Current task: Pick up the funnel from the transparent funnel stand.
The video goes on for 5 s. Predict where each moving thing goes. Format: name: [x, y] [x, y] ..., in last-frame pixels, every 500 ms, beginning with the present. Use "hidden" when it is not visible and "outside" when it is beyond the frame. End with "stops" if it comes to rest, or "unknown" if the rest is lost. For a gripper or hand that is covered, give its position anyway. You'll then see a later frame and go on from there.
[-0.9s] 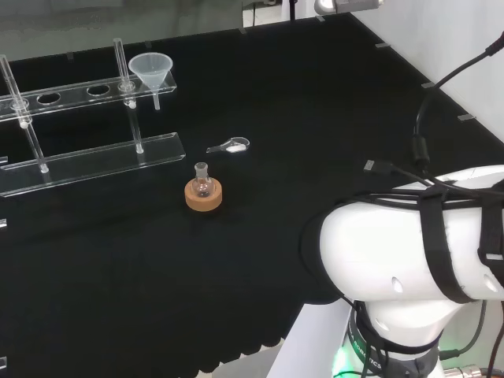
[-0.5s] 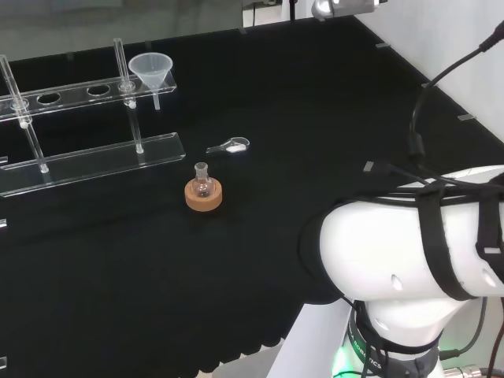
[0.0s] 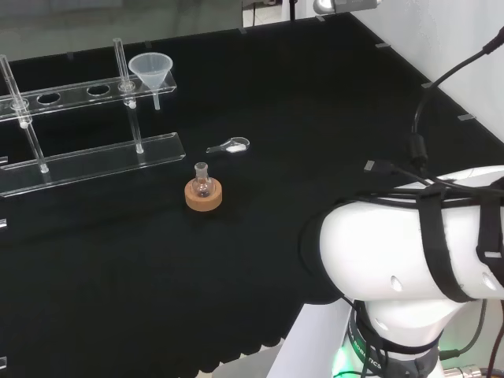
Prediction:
robot's hand: outside outside outside outside outside [157, 10] [132, 31] [126, 42] [127, 51] [128, 57] [132, 62]

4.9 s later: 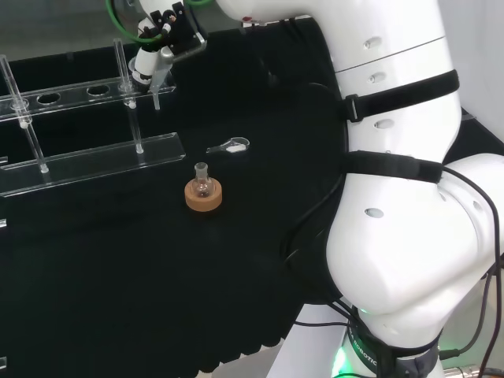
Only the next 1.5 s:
translucent plastic funnel: [152, 74] [151, 73] [148, 58] [145, 36]
robot's hand: [131, 61] [141, 64] [146, 63] [139, 35]

